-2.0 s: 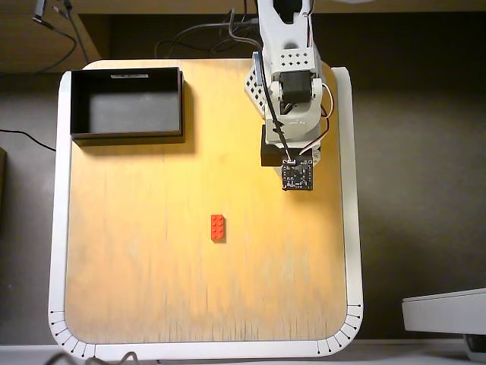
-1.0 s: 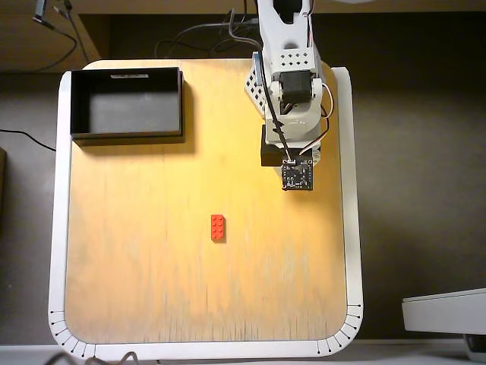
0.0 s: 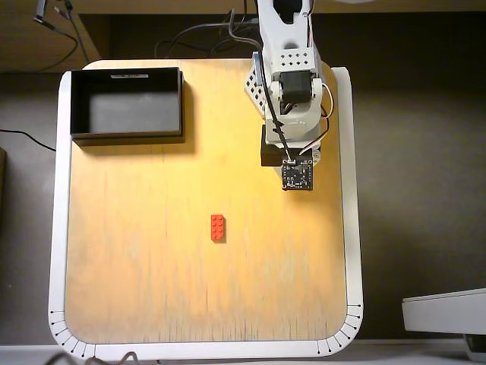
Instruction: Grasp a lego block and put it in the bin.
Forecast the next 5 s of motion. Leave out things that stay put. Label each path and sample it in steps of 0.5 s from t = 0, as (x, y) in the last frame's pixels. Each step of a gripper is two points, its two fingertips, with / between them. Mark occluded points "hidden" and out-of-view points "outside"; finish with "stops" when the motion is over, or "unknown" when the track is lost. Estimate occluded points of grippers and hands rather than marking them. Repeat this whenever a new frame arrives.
gripper: (332, 259)/(332, 259) (333, 259)/(333, 259) (335, 260)/(334, 260) (293, 297)/(292, 296) (202, 328)/(205, 325) (168, 331)/(179, 322) (160, 332)/(174, 322) (159, 339)/(173, 329) (159, 341)/(173, 331) (156, 338)/(160, 335) (142, 332)/(146, 329)

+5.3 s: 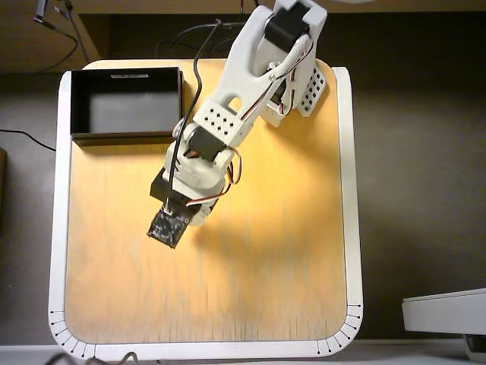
red lego brick: hidden hidden (135, 123) (130, 96) (128, 94) (129, 101) (130, 116) hidden hidden hidden (129, 119)
gripper: (118, 313)/(122, 311) (48, 224)/(53, 223) outside outside outside outside/(0, 118) outside/(4, 124) outside (31, 205)/(33, 206) (183, 214)/(183, 215) (315, 228)/(315, 229)

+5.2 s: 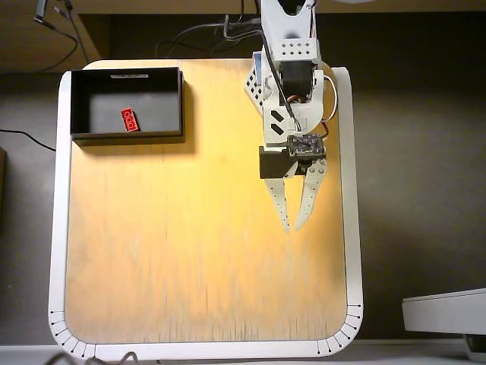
gripper: (327, 235)/(327, 236) (326, 250)/(325, 250) (326, 260)/(325, 260) (334, 259)/(333, 259) stops

